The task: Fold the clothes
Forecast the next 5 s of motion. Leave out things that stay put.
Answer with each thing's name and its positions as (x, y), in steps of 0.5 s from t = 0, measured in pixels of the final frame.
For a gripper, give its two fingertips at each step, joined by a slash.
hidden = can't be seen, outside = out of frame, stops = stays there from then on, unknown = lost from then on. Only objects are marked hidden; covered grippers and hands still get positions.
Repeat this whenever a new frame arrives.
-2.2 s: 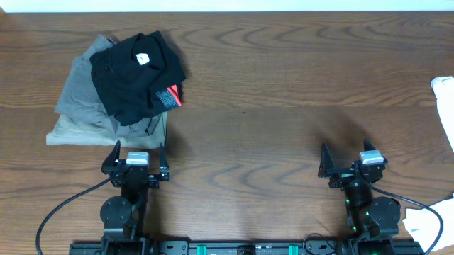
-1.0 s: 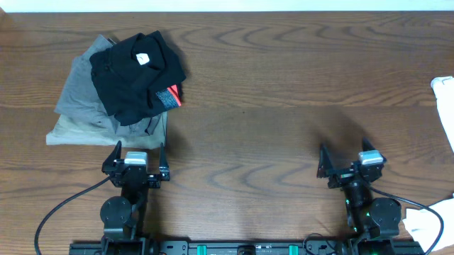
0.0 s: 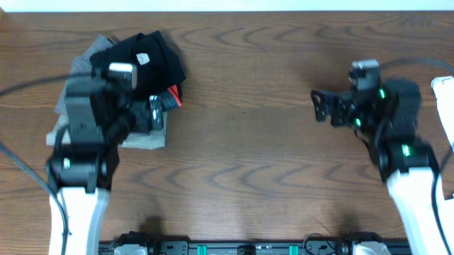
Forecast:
white T-shirt with robot print: (450, 135) (450, 135) (450, 135) (450, 135) (449, 128) (449, 124) (449, 124) (449, 121) (448, 113) (398, 100) (325, 96)
robot's left gripper: (123, 91)/(163, 95) (138, 84)/(175, 89) (138, 84)/(175, 89) (138, 84)/(175, 89) (139, 85)/(175, 89) (139, 85)/(175, 89) (139, 85)/(175, 89) (138, 82)/(175, 85) stops
robot's right gripper: (310, 91)/(344, 87) (348, 76)/(381, 88) outside outside outside (445, 73)/(445, 73) (377, 51)/(391, 59) outside outside (395, 32)/(395, 32) (253, 73)/(253, 73)

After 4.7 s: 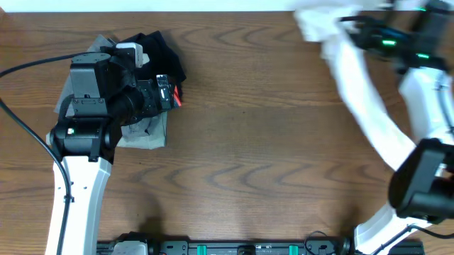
white T-shirt with robot print: (365, 96) (297, 96) (281, 101) (280, 103) (280, 103) (279, 102) (271, 101) (259, 109) (247, 112) (236, 110) (228, 108)
robot's left gripper: (138, 82)/(174, 81) (139, 86)/(175, 86) (147, 91)/(182, 92) (207, 101)/(231, 113) (222, 100)/(239, 109) (233, 109)/(234, 110) (202, 93)/(203, 93) (197, 93)/(198, 93) (187, 87)/(188, 87) (175, 73)/(176, 73) (170, 48)/(171, 49)
robot's right gripper: (322, 25)/(322, 25) (231, 98)/(231, 98) (236, 103)/(245, 92) (306, 75)/(326, 77) (318, 76)/(338, 80) (318, 77)/(337, 81) (338, 81)/(362, 89) (329, 121)/(346, 130) (326, 108)/(326, 108) (357, 81)/(357, 81) (303, 123)/(319, 127)

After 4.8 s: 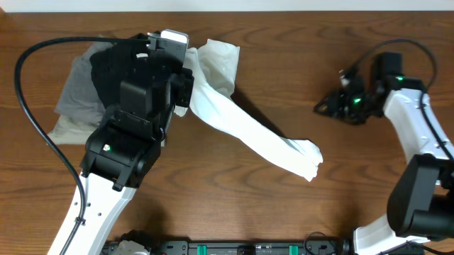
white T-shirt with robot print: (231, 110) (223, 104) (216, 99) (210, 98) (209, 98) (217, 99) (227, 89) (232, 68) (243, 62) (244, 66) (243, 68)
robot's left gripper: (173, 56)/(174, 56) (166, 29)/(167, 29) (177, 10)/(178, 10) (169, 4)/(170, 4) (160, 3)/(161, 4) outside outside outside outside outside outside
robot's right gripper: (312, 111)/(327, 116) (289, 141)/(301, 142) (260, 143)/(269, 135) (252, 159)/(261, 148) (253, 162)/(263, 150) (244, 173)/(254, 154) (241, 165)/(254, 147) (235, 143)/(249, 123) (247, 128)/(264, 115) (272, 112)/(281, 107) (262, 117)/(282, 107)

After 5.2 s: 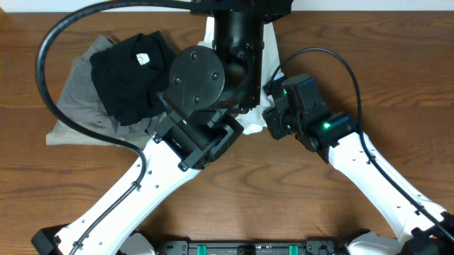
white T-shirt with robot print: (243, 69) (240, 69) (277, 69) (294, 81) (287, 90) (284, 89) (294, 83) (298, 87) (280, 128) (299, 118) (288, 95)
robot's left gripper: outside outside outside outside (199, 51)/(200, 52) (152, 21)/(153, 22) (186, 49)/(187, 49) (152, 39)/(154, 40) (151, 62)/(152, 63) (209, 27)/(210, 27) (165, 54)/(166, 55)
robot's right gripper: (264, 116)/(275, 110) (305, 95)/(305, 95) (422, 67)/(422, 67) (423, 66)/(424, 67) (411, 78)/(412, 78) outside outside outside outside outside outside

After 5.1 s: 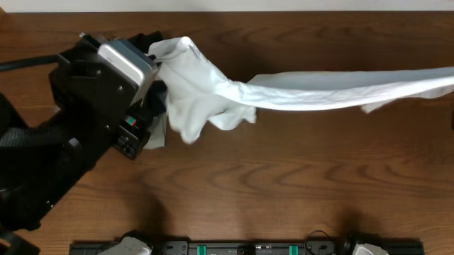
white T-shirt with robot print: (284, 91) (286, 87) (287, 82) (286, 73) (286, 64) (284, 58) (266, 94) (302, 117) (286, 83) (283, 80) (279, 103)
robot's left gripper: (159, 54)/(160, 55) (178, 20)/(179, 21) (176, 4)/(178, 5) outside outside outside (92, 28)/(94, 29) (173, 6)/(174, 7) (170, 9)/(171, 10) (164, 8)/(165, 8) (76, 67)/(78, 68)
robot's right gripper: outside (445, 44)/(445, 44) (440, 15)/(440, 15) outside outside outside outside outside outside outside outside

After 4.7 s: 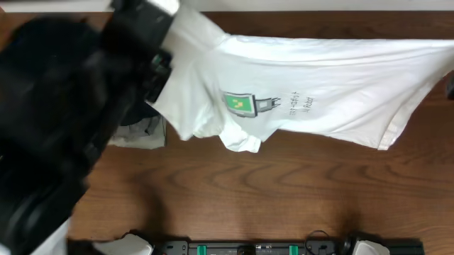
white T-shirt with robot print: (285, 86) (275, 115) (300, 73) (333, 13) (282, 72) (277, 92) (275, 94) (275, 94) (280, 95) (302, 100) (323, 106)
robot's left gripper: (149, 16)/(151, 17) (115, 37)/(116, 38) outside outside (207, 78)/(207, 79) (200, 76)/(214, 88) (177, 70)/(195, 79) (170, 62)/(190, 71) (170, 62)/(191, 70) (170, 61)/(191, 70) (184, 80)/(207, 86)
robot's right gripper: outside outside outside outside (383, 97)/(385, 97) (385, 93)/(400, 95) (360, 117)/(377, 124) (334, 139)/(348, 149) (346, 149)/(347, 149) (413, 150)/(414, 151) (448, 127)/outside

